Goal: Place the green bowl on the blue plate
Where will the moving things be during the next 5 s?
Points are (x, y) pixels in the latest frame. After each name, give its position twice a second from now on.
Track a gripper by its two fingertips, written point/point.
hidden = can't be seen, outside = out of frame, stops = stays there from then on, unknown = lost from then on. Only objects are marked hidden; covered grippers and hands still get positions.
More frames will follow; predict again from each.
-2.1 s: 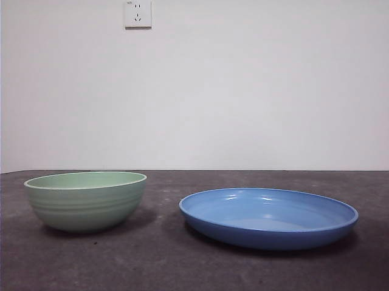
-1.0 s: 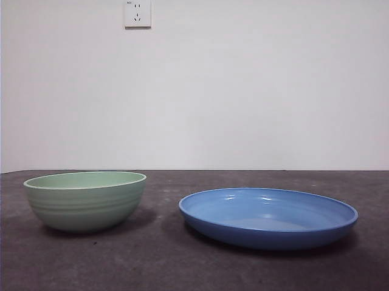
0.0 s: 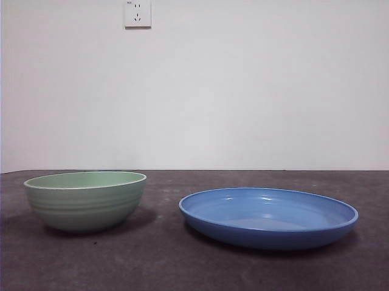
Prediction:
green bowl: (85, 201) (85, 201) (85, 201) (85, 201) (85, 201) (85, 201) (85, 201) (85, 201) (83, 200) (91, 186) (149, 151)
left gripper: outside outside outside (29, 34)/(75, 7) (17, 75)/(69, 37) (7, 148)/(68, 122) (11, 197)/(74, 177) (29, 203)/(63, 193) (42, 198)/(51, 197) (52, 182)/(56, 181) (106, 149)/(111, 147)

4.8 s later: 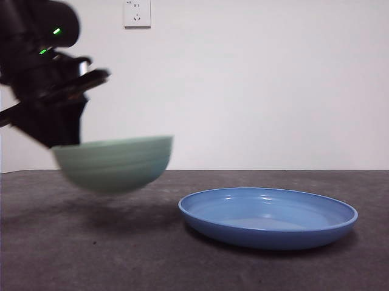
green bowl: (113, 164) (192, 137) (240, 172) (258, 185) (258, 194) (257, 198) stops
left gripper: (70, 159)/(75, 158) (150, 137)/(155, 136) (194, 167)/(199, 166) (210, 179)/(216, 177) (203, 182)/(231, 176) (170, 146)/(229, 132) (125, 28)/(182, 14) outside outside outside outside

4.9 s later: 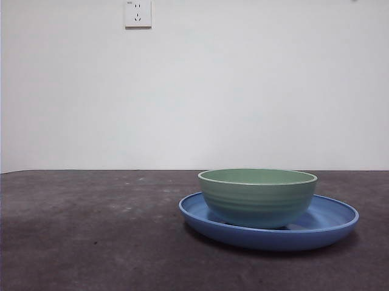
green bowl: (257, 198) (257, 198) (257, 198) (257, 198) (257, 197) (228, 163) (177, 175) (162, 192) (162, 199) stops
blue plate: (268, 218) (268, 218) (268, 218) (268, 218) (268, 218) (237, 182) (185, 196) (169, 214) (168, 221) stops
right gripper: outside outside (325, 172)/(373, 203) (316, 201)/(343, 220) (329, 217)/(334, 220) (296, 181)/(301, 184) (252, 189)/(257, 192) (235, 167)/(254, 179) (234, 118)/(272, 142) (286, 35)/(338, 67) outside

